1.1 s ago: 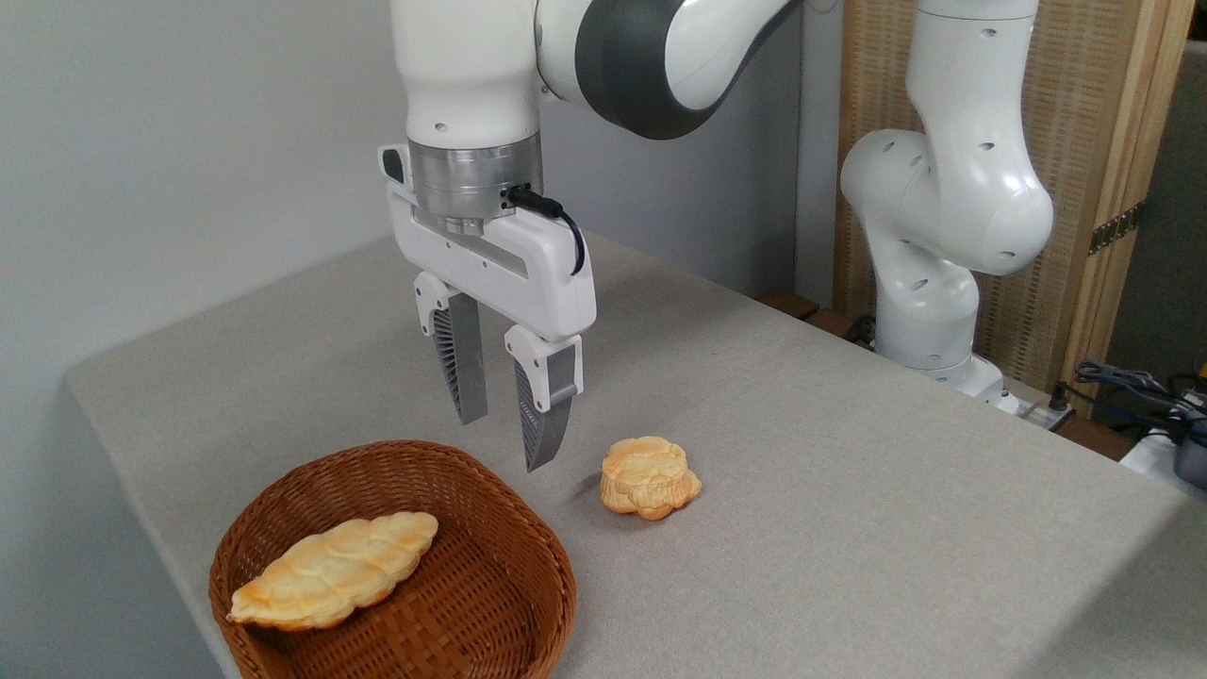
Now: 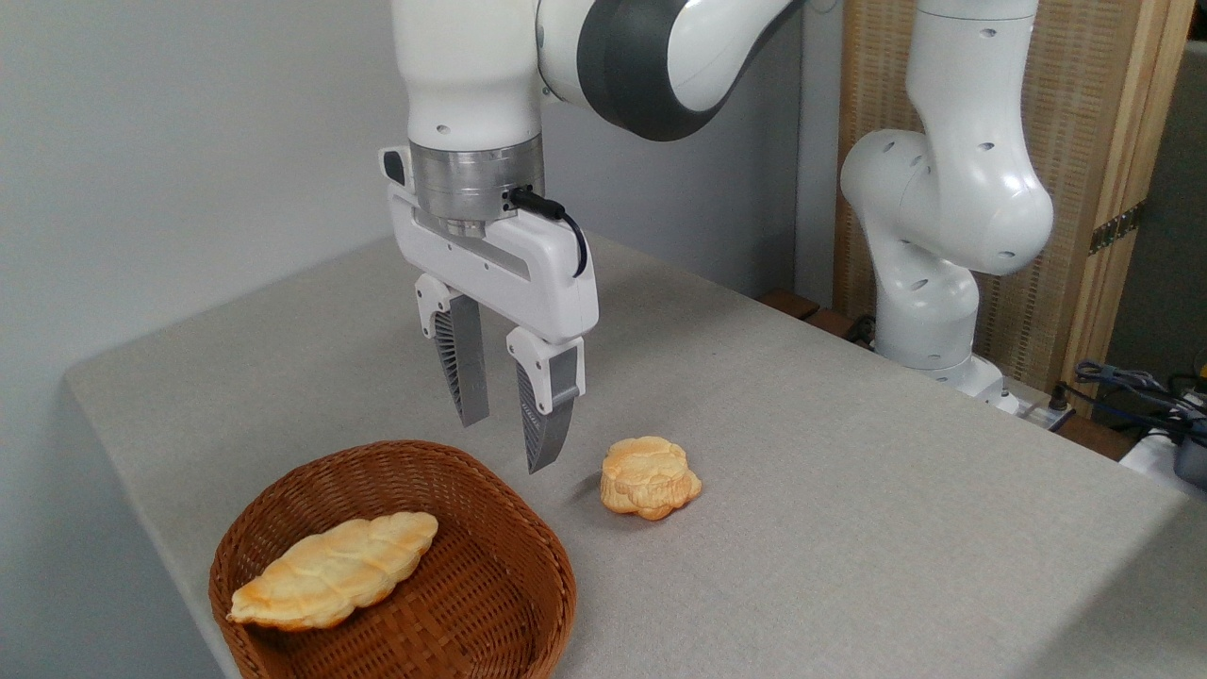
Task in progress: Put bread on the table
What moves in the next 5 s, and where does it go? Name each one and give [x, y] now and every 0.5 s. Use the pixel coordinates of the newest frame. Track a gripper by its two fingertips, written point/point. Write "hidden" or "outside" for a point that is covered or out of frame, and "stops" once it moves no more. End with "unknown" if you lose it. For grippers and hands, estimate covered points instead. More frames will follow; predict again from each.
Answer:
long golden bread: [336, 570] [336, 570] [336, 570] [336, 570] [336, 570] [336, 570] [336, 570] [336, 573] [315, 560] [360, 471] [479, 389]
robot gripper: [470, 424]/[534, 471] [470, 427]/[534, 474] [447, 435]/[511, 484] [373, 464]/[435, 521] [348, 500]/[407, 556] [330, 528]/[387, 585] [334, 538]/[392, 596] [341, 539]/[385, 587] [324, 521]/[368, 568] [368, 432]/[413, 475] [479, 353]/[524, 390]

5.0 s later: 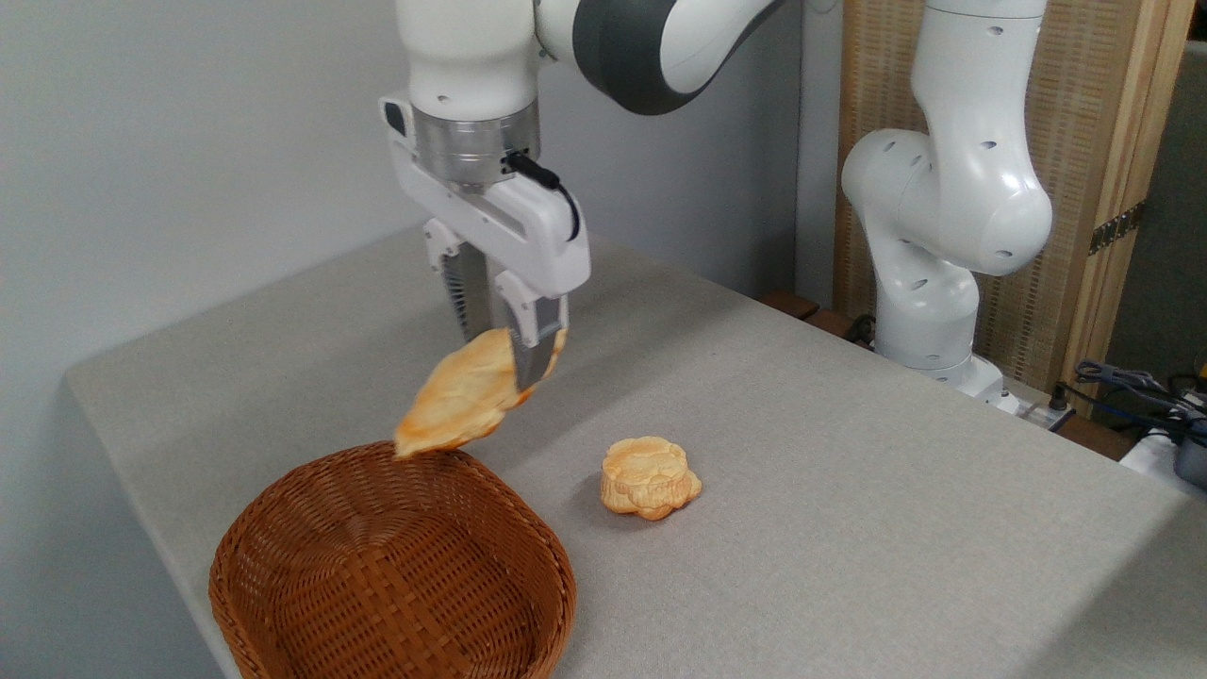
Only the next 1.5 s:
long golden bread: [479, 389] [537, 382] [578, 403] [591, 421]
robot gripper: [479, 353]/[524, 390] [533, 350]/[579, 384] [545, 362]/[598, 399] [500, 379]/[559, 425]

